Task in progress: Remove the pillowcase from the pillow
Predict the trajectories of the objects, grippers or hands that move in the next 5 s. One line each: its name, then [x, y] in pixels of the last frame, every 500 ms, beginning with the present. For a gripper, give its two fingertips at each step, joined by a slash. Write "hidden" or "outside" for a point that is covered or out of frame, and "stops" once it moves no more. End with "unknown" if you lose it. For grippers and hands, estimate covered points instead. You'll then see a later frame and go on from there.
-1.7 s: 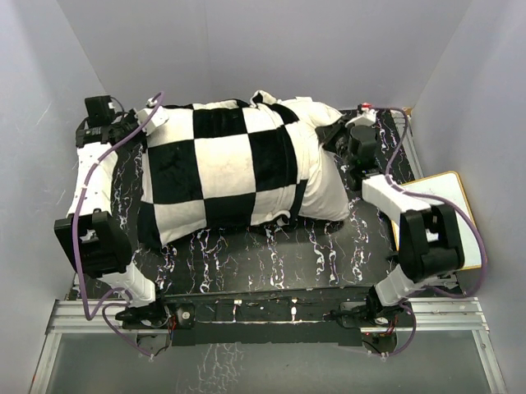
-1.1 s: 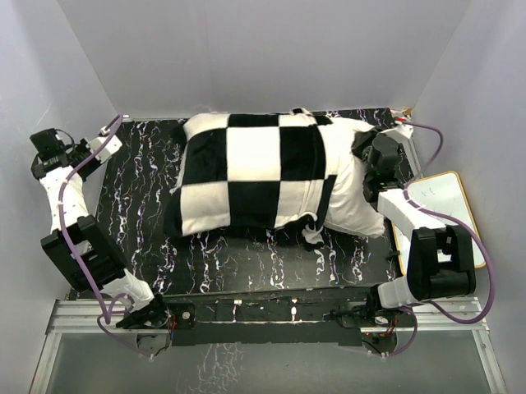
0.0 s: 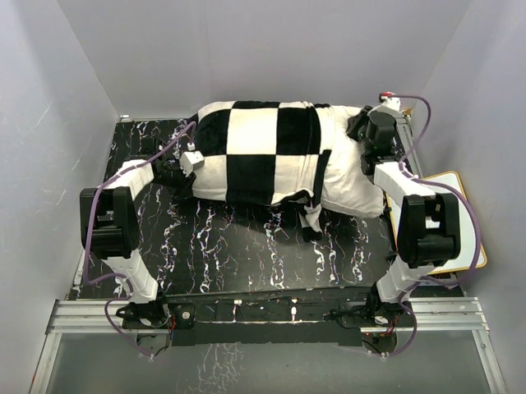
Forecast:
black and white checkered pillowcase: [260, 158] [227, 154] [220, 153] [220, 153] [220, 152] [226, 151] [239, 153] [265, 157] [276, 158] [274, 156] [270, 150]
white pillow: [288, 157] [254, 152] [247, 152] [247, 152] [247, 152] [249, 149] [260, 149] [285, 151] [296, 153] [294, 150] [291, 145]
robot's left gripper: [189, 189]/[192, 195] [153, 194]/[154, 196] [152, 193]/[153, 195] [151, 190]/[152, 191] [150, 189]/[151, 190] [146, 189]/[148, 190] [145, 187]/[146, 189] [98, 189]/[99, 190] [171, 194]/[180, 221] [200, 207]/[210, 223] [187, 203]/[188, 204]
robot's right gripper: [349, 119]/[351, 120] [316, 110]/[321, 111] [329, 140]/[356, 147] [310, 194]/[333, 199] [301, 192]/[305, 193] [323, 172]/[325, 173] [336, 172]/[338, 173] [362, 167]/[364, 169] [378, 166]/[381, 168] [376, 166]/[378, 168] [373, 162]/[375, 164]

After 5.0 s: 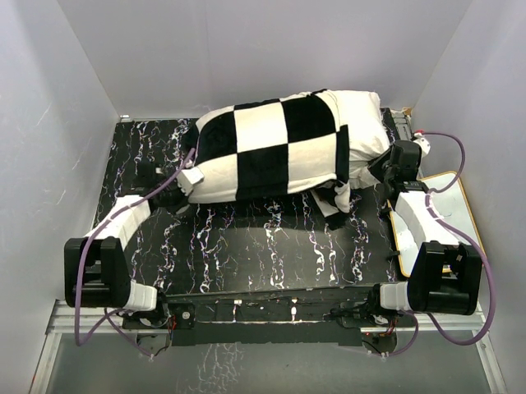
black and white checkered pillowcase: [270, 150] [256, 150] [249, 150] [255, 154] [256, 161] [253, 168] [244, 178] [244, 181] [238, 177] [236, 168] [241, 174]
white pillow: [291, 145] [278, 145] [271, 145] [275, 146] [277, 152] [270, 160] [265, 169] [263, 174] [260, 171] [258, 164] [259, 169]
robot's left gripper: [186, 203]/[187, 204] [150, 195]/[151, 196] [114, 168]/[137, 181] [187, 152]/[202, 163] [195, 188]/[196, 189] [160, 167]/[179, 181] [128, 159]/[151, 165] [155, 157]/[169, 152] [178, 138]/[178, 138] [167, 108]/[168, 108] [167, 122]/[168, 122]
robot's right gripper: [373, 162]/[375, 164] [350, 165]/[352, 167] [354, 160]/[359, 163] [351, 130]/[372, 138] [323, 84]/[351, 91] [303, 108]/[321, 111] [304, 126]/[319, 127] [310, 137]/[323, 138] [298, 137]/[320, 132] [300, 98]/[329, 101] [307, 110]/[331, 119]

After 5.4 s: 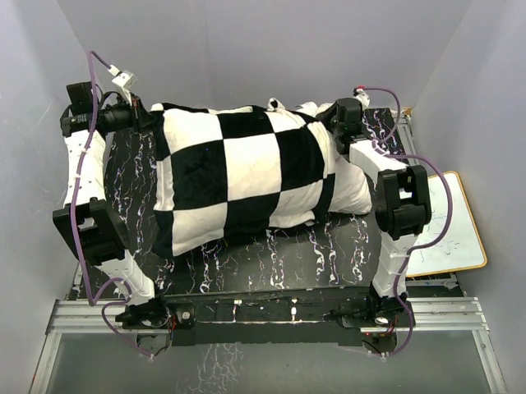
black and white checkered pillowcase: [242, 174] [240, 182] [240, 185] [175, 187] [183, 156] [226, 160] [234, 165] [245, 173] [250, 195] [261, 182] [238, 186]
white pillow: [261, 169] [266, 177] [271, 180] [209, 176] [208, 157] [246, 161] [255, 165] [269, 176] [276, 191] [285, 185] [268, 185]
robot's left gripper: [163, 122]/[164, 122] [127, 147]/[128, 147] [113, 153]/[114, 153] [75, 160]/[77, 160] [115, 118]/[116, 118] [155, 94]/[156, 95] [158, 106]/[159, 106] [146, 132]/[147, 133] [123, 170]/[124, 171] [136, 164]/[154, 184] [219, 142]/[223, 174]
robot's right gripper: [319, 117]/[321, 119] [338, 125]/[339, 127] [360, 138]/[361, 140] [414, 161]/[415, 163] [339, 113]/[355, 125] [316, 109]/[336, 125] [313, 122]/[317, 125] [344, 129]/[346, 132] [353, 135]/[355, 137] [365, 137]/[367, 140] [335, 130]/[338, 131]

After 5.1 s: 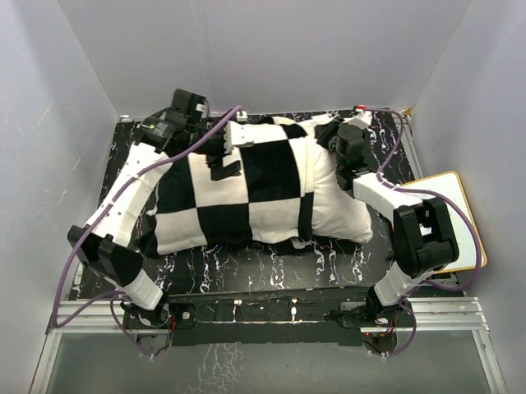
black and white checkered pillowcase: [232, 188] [217, 197] [208, 204] stops
white pillow: [263, 185] [250, 194] [242, 198] [240, 199] [240, 199] [241, 199] [238, 193] stops
robot's left gripper: [239, 142]/[241, 174] [275, 119]/[283, 145] [272, 131]/[288, 145] [262, 139]/[270, 145] [231, 154]/[231, 154] [198, 129]/[217, 145] [260, 110]/[279, 122] [241, 134]/[256, 144] [202, 154]/[203, 154] [208, 120]/[228, 135] [242, 159]/[244, 161]
robot's right gripper: [316, 127]/[318, 128] [295, 137]/[297, 137] [293, 138]/[295, 138] [289, 137]/[293, 136] [292, 134]/[296, 134] [301, 132]/[304, 131] [285, 112]/[289, 111] [279, 118]/[283, 116] [296, 122]/[300, 121] [296, 122]/[300, 121] [286, 124]/[290, 123]

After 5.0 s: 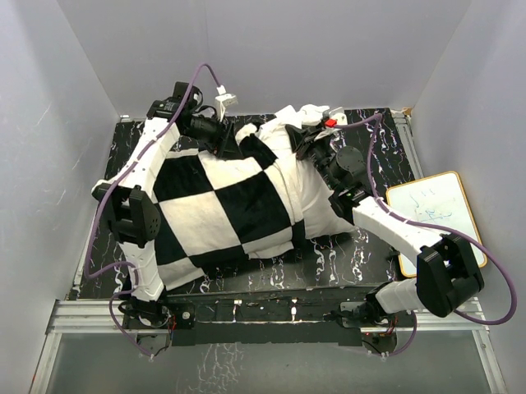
black and white checkered pillowcase: [208, 206] [210, 183] [210, 182] [201, 193] [202, 192] [196, 189] [173, 187] [194, 162] [215, 137] [203, 138] [176, 156]
white pillow: [238, 194] [242, 178] [242, 181] [235, 189] [236, 191] [229, 185] [208, 171] [229, 164] [250, 157] [242, 158] [218, 162]
robot's left gripper: [240, 156]/[246, 161] [245, 108]/[246, 109] [221, 63]/[240, 90] [227, 165]/[232, 183] [231, 104]/[232, 106] [221, 64]/[239, 92] [187, 151]/[204, 170] [228, 212]/[229, 214] [233, 160]/[234, 162] [218, 144]/[219, 146] [203, 176]/[204, 178]
robot's right gripper: [286, 124]/[290, 123] [300, 118]/[303, 117] [305, 134]/[308, 132] [287, 148]/[291, 146] [289, 146]/[293, 144] [280, 134]/[283, 132] [245, 103]/[248, 101] [298, 174]/[302, 172] [304, 180]/[307, 179] [291, 178]/[293, 177] [283, 189]/[312, 176]

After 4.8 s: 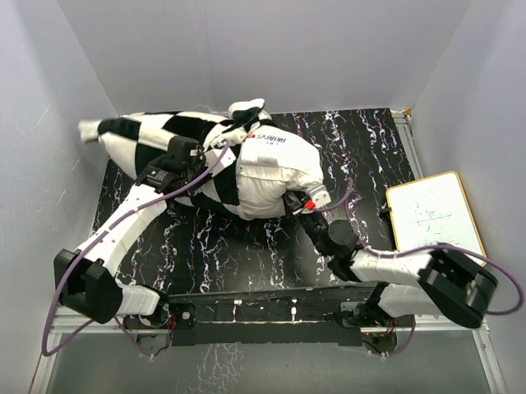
black and white checkered pillowcase: [174, 158] [178, 153] [174, 140] [173, 134] [170, 133] [163, 134] [159, 133] [161, 128] [168, 120] [178, 112] [189, 102]
white pillow: [219, 165] [218, 158] [213, 146] [210, 140] [207, 139] [201, 140] [199, 140] [208, 139] [221, 133] [232, 127] [243, 123]
robot's left gripper: [198, 176]/[200, 177] [206, 171]/[207, 173] [202, 155]/[203, 156] [200, 137]/[202, 138] [194, 141]/[195, 143] [191, 105]/[214, 127] [202, 139]/[221, 155] [186, 130]/[194, 136] [182, 125]/[183, 127] [201, 106]/[220, 131] [229, 156]/[244, 181]
robot's right gripper: [280, 188]/[291, 183] [293, 167]/[323, 161] [272, 157]/[290, 146] [250, 141]/[271, 131] [262, 135]/[265, 133] [239, 145]/[242, 144] [241, 142]/[244, 142] [255, 139]/[258, 139] [272, 131]/[274, 131] [290, 107]/[292, 108] [293, 111]/[315, 120]

